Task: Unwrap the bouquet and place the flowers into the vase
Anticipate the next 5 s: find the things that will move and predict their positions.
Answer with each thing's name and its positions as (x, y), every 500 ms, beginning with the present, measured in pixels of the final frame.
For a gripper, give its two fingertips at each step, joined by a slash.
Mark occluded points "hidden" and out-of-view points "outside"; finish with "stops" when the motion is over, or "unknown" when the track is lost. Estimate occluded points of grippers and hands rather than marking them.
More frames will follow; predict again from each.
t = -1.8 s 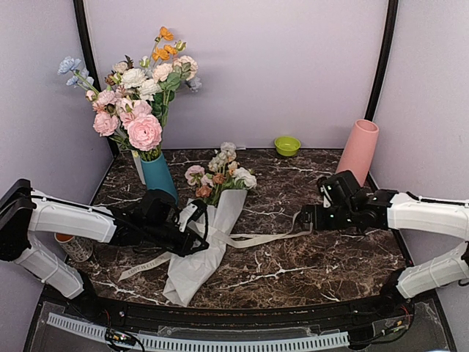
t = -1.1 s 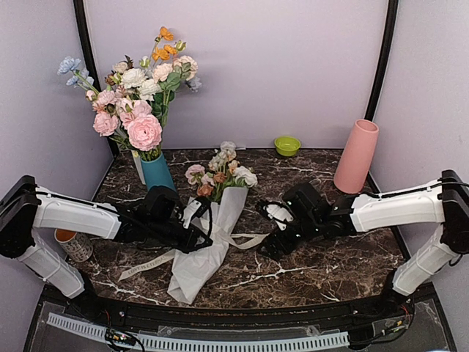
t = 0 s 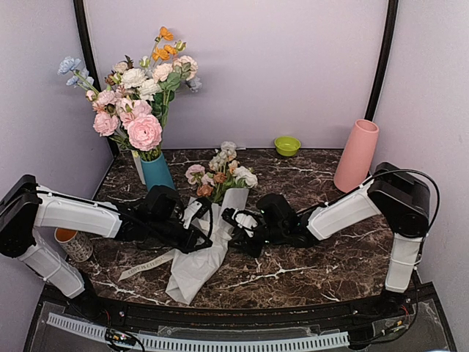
white wrapping paper: (204, 246) (204, 246) (212, 246) (217, 244) (220, 246) (231, 256) (245, 267) (245, 268) (245, 268) (244, 265) (244, 259)
robot's left gripper: (211, 244)/(211, 244) (210, 244)/(211, 245) (211, 239)/(217, 243) (212, 228)/(222, 235) (182, 188)/(193, 195) (183, 234)/(192, 242) (208, 243)/(219, 255) (224, 243)/(227, 248) (210, 228)/(211, 228) (191, 230)/(192, 231) (172, 229)/(172, 229)
robot's right gripper: (229, 244)/(230, 242) (247, 229)/(247, 229) (274, 234)/(294, 223) (281, 216)/(308, 209) (284, 203)/(313, 202) (293, 203)/(323, 205) (315, 212)/(342, 222) (298, 257)/(325, 260) (276, 248)/(303, 246) (281, 245)/(283, 245) (285, 229)/(285, 229)

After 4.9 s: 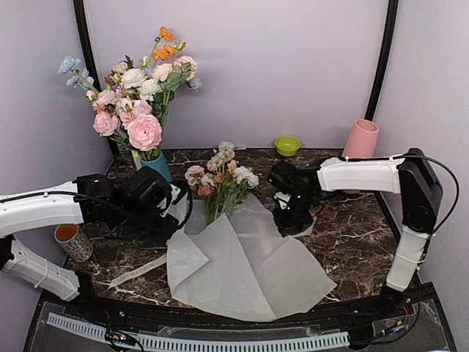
white wrapping paper: (243, 261) (254, 242) (257, 240) (254, 242) (240, 244) (240, 244) (240, 245) (242, 249) (242, 256) (239, 263) (239, 263)
white rose stem: (227, 210) (242, 210) stops
rust-orange rose stem: (209, 219) (223, 216) stops
robot's left gripper: (174, 229)/(175, 229) (165, 233)/(165, 233) (165, 235)/(178, 241) (161, 196)/(179, 199) (172, 207)/(186, 209) (170, 214)/(185, 215) (192, 215)/(205, 216) (208, 246)/(217, 249) (192, 247)/(205, 254) (190, 203)/(219, 208) (198, 206)/(221, 211)
robot's right gripper: (285, 234)/(285, 234) (296, 207)/(296, 207) (292, 204)/(303, 202) (277, 179)/(298, 180) (251, 219)/(267, 225) (250, 250)/(264, 255) (277, 261)/(283, 266) (282, 225)/(286, 234) (257, 193)/(274, 200) (244, 193)/(259, 197) (241, 201)/(251, 203)

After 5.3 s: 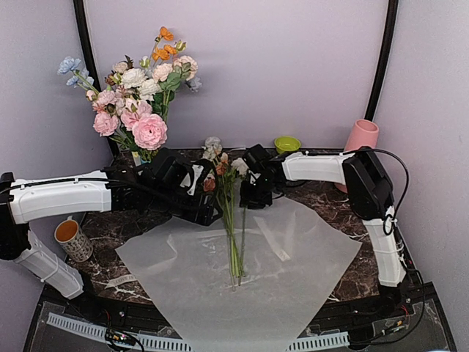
white rose stem: (244, 210) (246, 206) (265, 166) (317, 82) (358, 37) (381, 38) (379, 52) (380, 53) (380, 67) (374, 94) (358, 112)
robot's left gripper: (199, 208)/(222, 214) (205, 210)/(225, 217) (201, 205)/(218, 207) (216, 201)/(230, 202) (219, 205)/(232, 205) (223, 205)/(235, 205) (223, 205)/(235, 205) (223, 204)/(235, 205) (225, 204)/(236, 204) stops
robot's right gripper: (241, 205)/(248, 207) (243, 208)/(243, 208) (260, 166)/(261, 166) (315, 89)/(316, 89) (357, 39)/(358, 39) (383, 31)/(384, 31) (376, 51)/(384, 53) (376, 49)/(401, 56) (383, 70)/(403, 80) (378, 96)/(399, 110) (363, 111)/(388, 125)

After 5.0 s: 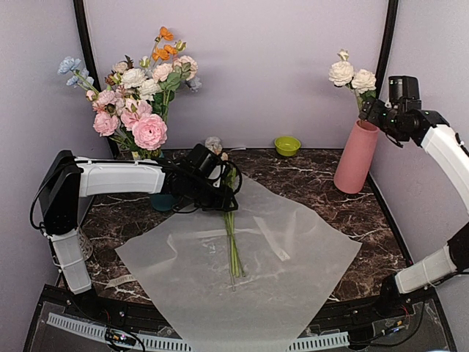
white rose stem: (358, 111) (359, 117) (364, 120) stops
rust-orange rose stem: (225, 216) (225, 216) (225, 216) (224, 217) (224, 218) (225, 217) (228, 209) (233, 191) (244, 179) (258, 179) (266, 176)
robot's left gripper: (225, 208)/(237, 208) (224, 208)/(236, 208) (224, 215)/(233, 215) (229, 220)/(229, 220) (221, 213)/(230, 213) (224, 220)/(229, 220) (227, 217)/(228, 217) (229, 202)/(230, 202) (245, 186)/(245, 186) (260, 185)/(261, 186) (264, 186)/(265, 187)
robot's right gripper: (364, 110)/(389, 125) (365, 119)/(391, 131) (361, 144)/(380, 150) (357, 147)/(376, 153) (352, 149)/(371, 155) (349, 148)/(367, 154) (349, 146)/(367, 153) (342, 145)/(358, 151) (309, 163)/(323, 166) (270, 174)/(283, 176) (260, 170)/(267, 171)

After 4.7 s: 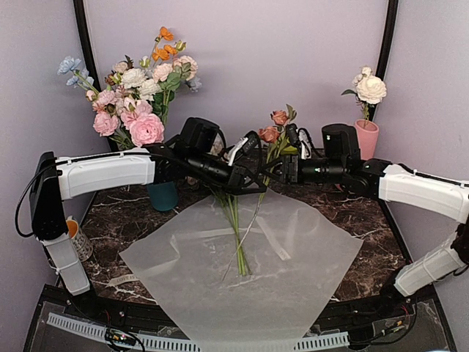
rust-orange rose stem: (265, 182) (267, 172) (300, 103) (333, 34) (369, 20) (394, 18) (398, 31) (395, 51) (390, 77) (379, 113) (374, 131)
robot's left gripper: (264, 189)/(264, 189) (265, 183)/(266, 183) (252, 167)/(268, 175) (232, 153)/(248, 163) (231, 158)/(247, 167) (227, 161)/(243, 169) (230, 165)/(244, 172) (230, 165)/(244, 172) (233, 168)/(247, 175) stops
robot's right gripper: (262, 170)/(270, 172) (262, 169)/(262, 169) (274, 117)/(274, 117) (321, 30)/(321, 30) (367, 23)/(367, 23) (395, 7)/(396, 7) (395, 40)/(396, 40) (390, 62)/(390, 62) (383, 71)/(394, 73) (372, 67)/(401, 71) (379, 62)/(408, 67)

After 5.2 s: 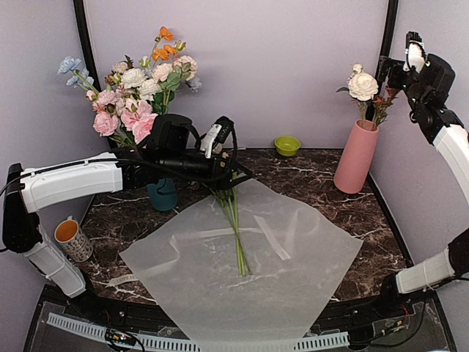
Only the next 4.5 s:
white rose stem: (361, 118) (361, 118) (357, 115) (353, 107) (358, 114) (357, 115) (358, 116) stops
robot's left gripper: (237, 169)/(251, 175) (243, 168)/(257, 174) (247, 166)/(260, 172) (221, 164)/(235, 171) (219, 167)/(239, 175) (204, 166)/(231, 172) (194, 186)/(221, 189) (187, 204)/(212, 207) (192, 217)/(216, 219) (209, 222)/(230, 221)
robot's right gripper: (381, 59)/(411, 64) (389, 68)/(418, 75) (367, 60)/(397, 66) (346, 61)/(378, 62) (357, 28)/(391, 31) (261, 74)/(287, 65) (224, 159)/(248, 152) (223, 187)/(246, 182) (231, 200)/(256, 196) (267, 184)/(291, 182)

